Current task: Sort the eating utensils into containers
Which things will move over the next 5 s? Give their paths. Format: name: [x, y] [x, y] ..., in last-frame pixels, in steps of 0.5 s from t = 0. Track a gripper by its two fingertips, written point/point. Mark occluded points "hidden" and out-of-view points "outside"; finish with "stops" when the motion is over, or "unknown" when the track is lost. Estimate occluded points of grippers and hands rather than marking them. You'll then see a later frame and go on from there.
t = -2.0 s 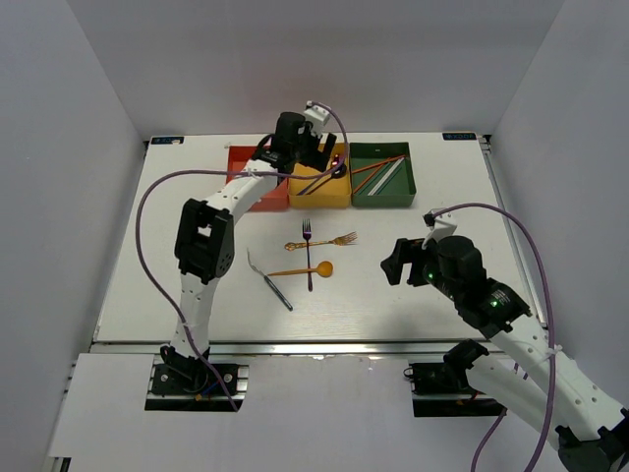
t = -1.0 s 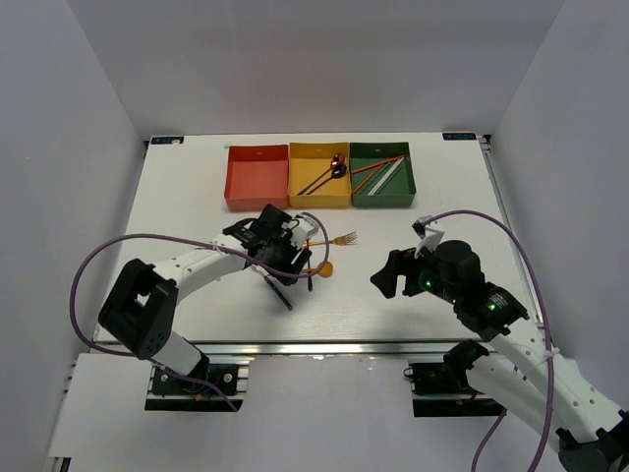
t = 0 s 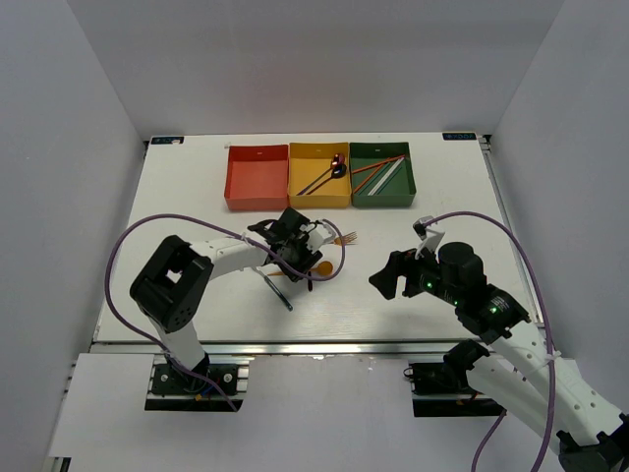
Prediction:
orange spoon: [302, 270] [301, 272] [300, 273] hidden hidden hidden [320, 185] stops
silver fork with dark handle: [269, 280] [269, 284] [267, 289] [263, 292] [262, 291] [262, 291] [262, 291] [262, 291] [262, 291] [262, 291] [259, 262]
robot's left gripper: [294, 265]/[303, 277] [301, 268]/[306, 274] [301, 271]/[302, 273] [303, 256]/[305, 258] [334, 167]/[335, 168] [318, 150]/[323, 156] [299, 138]/[326, 150] [247, 209]/[279, 195] [241, 284]/[267, 268] [256, 291]/[264, 286] [263, 247]/[263, 247]
robot's right gripper: [370, 277]/[395, 268] [370, 277]/[395, 269] [371, 277]/[395, 268] [370, 277]/[395, 268] [372, 273]/[397, 265] [372, 268]/[398, 259] [371, 264]/[398, 256] [371, 266]/[399, 261] [367, 275]/[394, 270] stops

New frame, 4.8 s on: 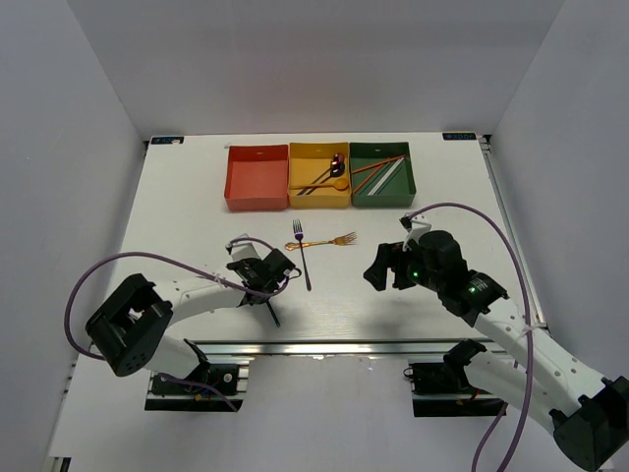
silver fork with dark handle: [262, 291] [254, 225] [249, 144] [257, 166] [257, 182] stops
purple fork: [303, 255] [303, 255] [303, 255] [303, 255] [303, 255] [303, 255] [303, 255] [303, 255] [301, 258] [291, 259] [283, 220]
robot's left gripper: [260, 286]/[260, 286] [248, 208]/[248, 208] [244, 133]/[244, 133] [249, 168]/[261, 159] [241, 133]/[269, 117] [204, 228]/[236, 217] [200, 240]/[233, 232] [208, 241]/[240, 233] [263, 247]/[282, 239] [277, 241]/[286, 237] [272, 207]/[272, 207]
robot's right gripper: [365, 273]/[390, 267] [365, 273]/[391, 266] [365, 273]/[391, 266] [365, 273]/[390, 266] [359, 270]/[383, 266] [308, 260]/[326, 256] [300, 252]/[304, 251] [307, 264]/[307, 264] [298, 252]/[298, 252] [289, 262]/[289, 262] [289, 259]/[315, 251]

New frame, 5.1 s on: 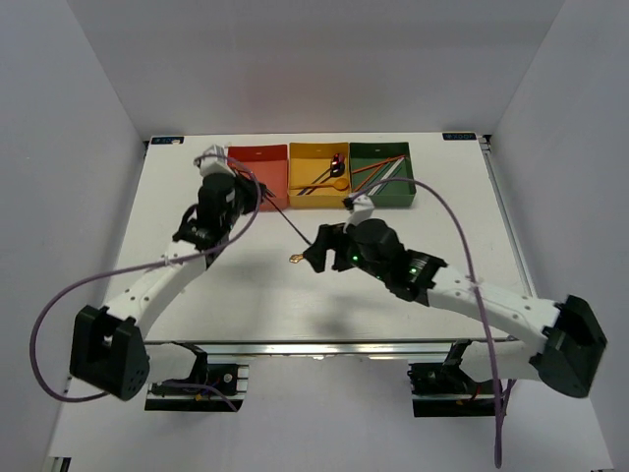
purple fork: [282, 213] [258, 157] [258, 179] stops
ornate gold fork: [323, 248] [323, 248] [323, 248] [323, 248] [323, 248] [323, 248] [339, 259] [300, 173] [258, 149] [266, 177] [266, 179]
robot's left gripper: [261, 184]/[261, 184] [237, 129]/[237, 129] [232, 143]/[256, 134] [234, 116]/[265, 110] [309, 236]/[330, 250] [321, 246]/[331, 254] [340, 259]/[340, 259] [262, 131]/[262, 131] [255, 147]/[255, 147] [257, 168]/[266, 157] [233, 149]/[259, 133]
robot's right gripper: [304, 252]/[332, 246] [345, 252]/[374, 247] [348, 259]/[377, 254] [346, 257]/[376, 257] [389, 243]/[420, 248] [387, 252]/[418, 253] [390, 251]/[421, 252] [391, 250]/[422, 251] [388, 250]/[420, 250] [387, 250]/[418, 249] [391, 246]/[423, 245]

